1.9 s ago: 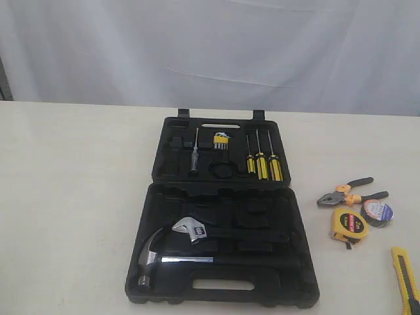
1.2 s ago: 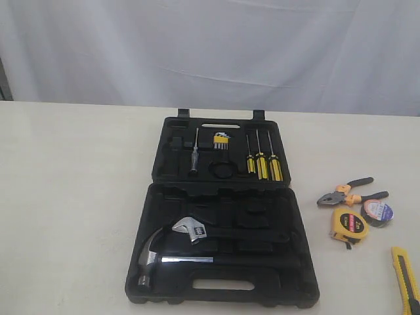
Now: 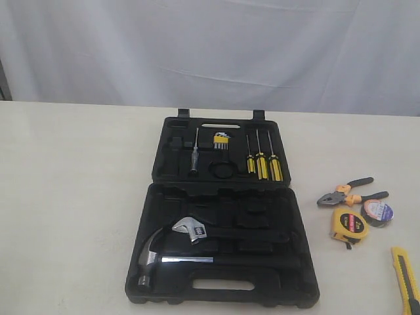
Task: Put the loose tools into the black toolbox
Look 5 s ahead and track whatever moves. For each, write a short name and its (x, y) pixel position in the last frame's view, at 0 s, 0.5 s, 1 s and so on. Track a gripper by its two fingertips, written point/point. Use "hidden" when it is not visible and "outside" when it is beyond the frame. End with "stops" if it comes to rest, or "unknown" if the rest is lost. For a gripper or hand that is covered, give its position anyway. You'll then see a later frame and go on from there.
yellow utility knife: (407, 283) (407, 283) (407, 283) (407, 283) (407, 283) (407, 283) (411, 230) (270, 101) (215, 121) (159, 142) (169, 149)
robot's right gripper: outside outside outside (387, 247)/outside (383, 244)/outside (383, 270)/outside (400, 220)/outside (238, 79)/(256, 81) (164, 110)/(180, 111) (151, 127)/(166, 125) (165, 122)/(181, 120)

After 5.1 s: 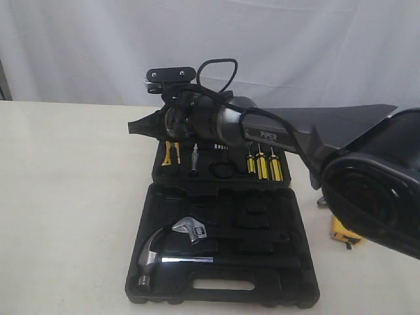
robot's right gripper: (164, 125)/(180, 124) (162, 136)/(177, 135) (159, 143)/(189, 140) (177, 137)/(196, 128) (242, 153)/(267, 136) (331, 204)/(364, 197) (324, 208)/(324, 208) (359, 254)/(360, 253) (384, 259)/(384, 258) (348, 245)/(348, 245) (384, 247)/(384, 247)

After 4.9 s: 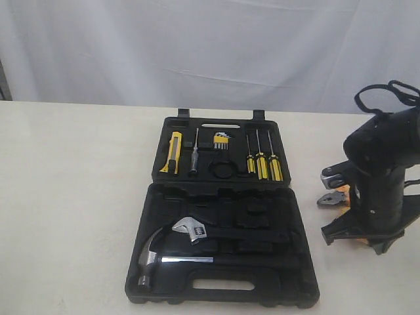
yellow tape measure: (354, 226) (354, 226) (354, 226) (353, 224) (352, 222) (352, 222) (352, 221) (346, 209) (320, 154) (200, 136) (182, 194)
robot's right gripper: (378, 247)/(379, 247) (375, 235)/(376, 235) (333, 216)/(373, 223) (325, 217)/(370, 228) (333, 206)/(380, 216) (336, 209)/(381, 220) (329, 213)/(372, 225) (330, 217)/(367, 227) (311, 150)/(350, 156) (178, 135)/(217, 134) (161, 195)/(197, 192)

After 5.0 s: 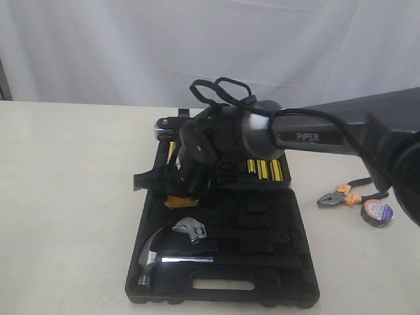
yellow tape measure: (182, 194) (165, 201) (172, 198) (179, 198) (183, 199) (190, 196) (193, 199) (186, 201) (182, 201) stops
open black toolbox: (222, 210) (222, 210) (230, 209) (239, 208) (243, 208) (243, 208) (243, 208) (236, 209) stops
robot's right gripper: (161, 195)/(197, 192) (143, 205)/(179, 202) (155, 204)/(191, 200) (162, 202)/(198, 197) (165, 202)/(201, 198) (172, 199)/(207, 194) (172, 204)/(208, 198) (165, 210)/(208, 201) (170, 178)/(201, 171) (181, 210)/(181, 210) (177, 172)/(177, 172)

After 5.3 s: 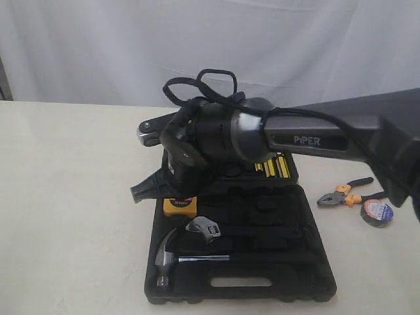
roll of electrical tape: (377, 213) (377, 213) (377, 213) (377, 213) (357, 191) (265, 119) (233, 164) stops
robot's right gripper: (183, 189)/(183, 189) (365, 96)/(366, 96) (378, 188)/outside (358, 206)/(397, 212) (363, 203)/(396, 208) (230, 105)/(260, 105) (219, 166)/(245, 163) (218, 162)/(244, 159) (219, 164)/(246, 160) (217, 149)/(248, 146) (234, 167)/(235, 167)

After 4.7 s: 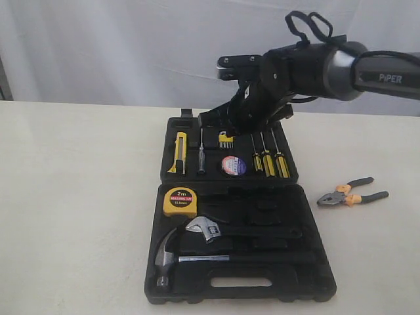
robot's right gripper: (228, 132)/(237, 131) (233, 166)/(233, 166) (231, 143)/(231, 143) (229, 152)/(229, 152) (300, 108)/(300, 108) (348, 160)/(370, 150) (349, 202)/(348, 177) (347, 207)/(348, 183) (329, 152)/(329, 152) (318, 180)/(326, 152) (345, 201)/(353, 174)

